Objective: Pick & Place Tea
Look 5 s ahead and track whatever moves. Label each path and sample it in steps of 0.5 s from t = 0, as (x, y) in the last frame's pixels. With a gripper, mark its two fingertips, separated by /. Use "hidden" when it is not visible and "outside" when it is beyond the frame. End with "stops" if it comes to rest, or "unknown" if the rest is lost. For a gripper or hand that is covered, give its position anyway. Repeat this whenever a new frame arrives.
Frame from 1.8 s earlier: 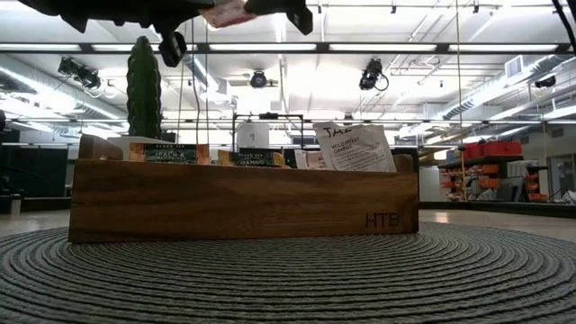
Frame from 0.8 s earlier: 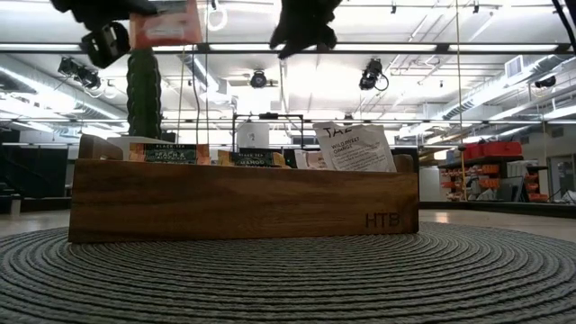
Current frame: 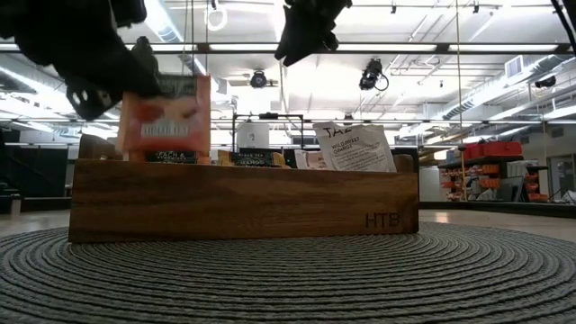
orange peach tea packet: (166, 114) (162, 146) (160, 178) (163, 188) stops
robot's left gripper: (157, 95)/(157, 95) (150, 142)/(150, 142) (151, 134)/(147, 116) (170, 100)/(171, 88) (168, 140)/(176, 135) (174, 174)/(186, 163) (168, 185)/(179, 175) (187, 187)/(194, 182) (173, 216)/(179, 214) (174, 211)/(175, 211) (190, 189)/(192, 188)

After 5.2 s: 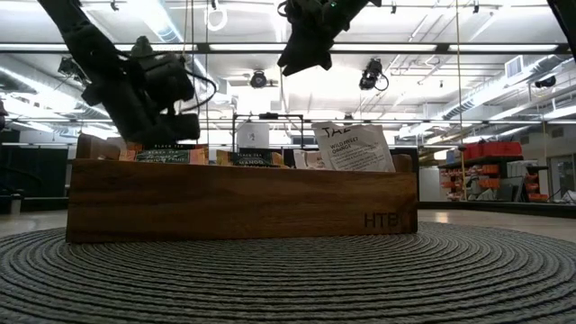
robot's left gripper: (185, 203)/(186, 200) (183, 222)/(182, 222) (181, 221)/(181, 221) (171, 183)/(171, 183) (158, 186)/(146, 185) (152, 214)/(137, 224) (170, 193)/(160, 204) (185, 198)/(172, 210) (183, 214)/(177, 220) (177, 204)/(177, 204) (222, 98)/(222, 98)
robot's right gripper: (279, 65)/(284, 74) (279, 65)/(284, 74) (279, 67)/(285, 76) (278, 67)/(285, 75) (278, 66)/(284, 75) (279, 68)/(285, 76) (281, 69)/(287, 78) (280, 69)/(287, 77) (280, 69)/(287, 77) (273, 61)/(280, 71) (259, 41)/(267, 55)

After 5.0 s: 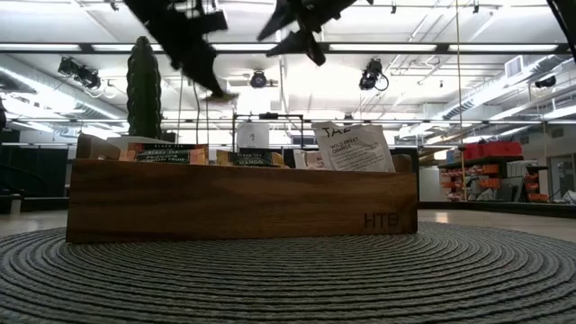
yellow mango tea packet: (221, 97) (225, 52) (234, 28) (233, 25) (234, 23) (254, 28) (249, 12) (242, 5) (237, 2) (229, 2) (225, 0)
robot's left gripper: (222, 98)/(222, 98) (229, 48)/(229, 48) (238, 20)/(238, 20) (239, 19)/(239, 19) (243, 14)/(245, 14) outside outside outside outside outside outside
robot's right gripper: (259, 41)/(267, 55) (246, 16)/(254, 34) (246, 16)/(254, 33) (244, 10)/(251, 27) (247, 16)/(247, 16) (265, 17)/(265, 17) (258, 3)/(258, 3) outside outside outside outside

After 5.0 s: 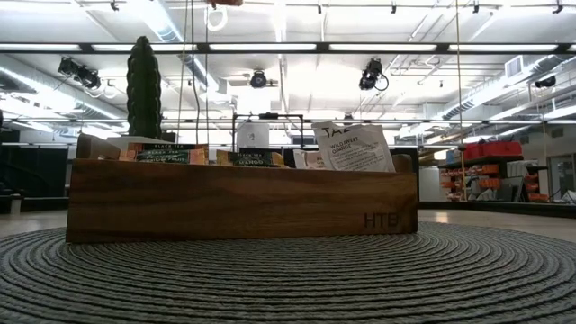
yellow mango tea packet: (225, 0) (241, 13) (252, 86) (268, 148) (268, 161) (257, 180) (255, 185) stops
robot's left gripper: outside outside (247, 53)/(248, 53) (266, 119)/(266, 119) (258, 141)/(259, 141) (243, 131)/(257, 122) (241, 19)/outside outside outside (201, 52)/(204, 52) (216, 134)/(216, 138)
robot's right gripper: outside outside outside outside outside outside outside (303, 43)/(308, 57) (286, 99)/(294, 112) (295, 105)/(304, 115) (301, 97)/(309, 106)

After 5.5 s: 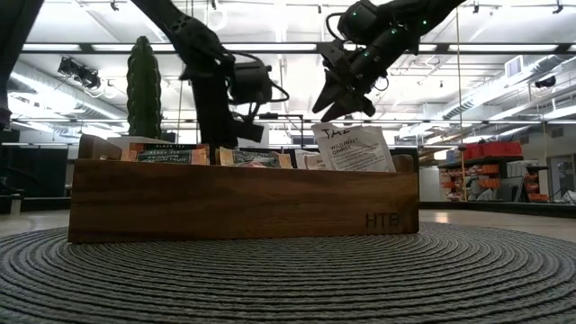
robot's left gripper: (225, 182)/(227, 191) (227, 192)/(229, 202) (221, 203)/(223, 212) (217, 210)/(218, 214) (218, 210)/(218, 210) (227, 194)/(227, 194) (222, 190)/(226, 193) (218, 190)/(227, 191) (215, 207)/(221, 210) (211, 209)/(214, 211) (221, 188)/(221, 188)

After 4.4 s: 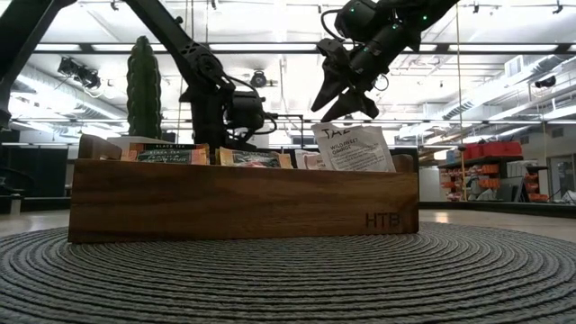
yellow and red tea packet: hidden hidden (242, 140) (269, 91) (281, 84) (294, 77) (305, 69) (316, 57) (326, 45) (324, 36) (275, 41)
robot's left gripper: (211, 210)/(215, 212) (217, 196)/(217, 196) (236, 141)/(238, 141) (267, 94)/(268, 93) (274, 85)/(275, 85) (275, 84)/(277, 82) (269, 91)/(272, 89) (260, 77)/(262, 73) (242, 22)/(243, 19) (207, 15)/(208, 11) (224, 13)/outside
robot's right gripper: (312, 110)/(321, 121) (311, 109)/(321, 121) (297, 86)/(306, 100) (281, 62)/(290, 79) (285, 71)/(295, 87) (291, 76)/(291, 76) (320, 63)/(320, 63) (351, 59)/(351, 59) (360, 45)/(360, 45) (334, 30)/(334, 30) (285, 36)/(285, 36)

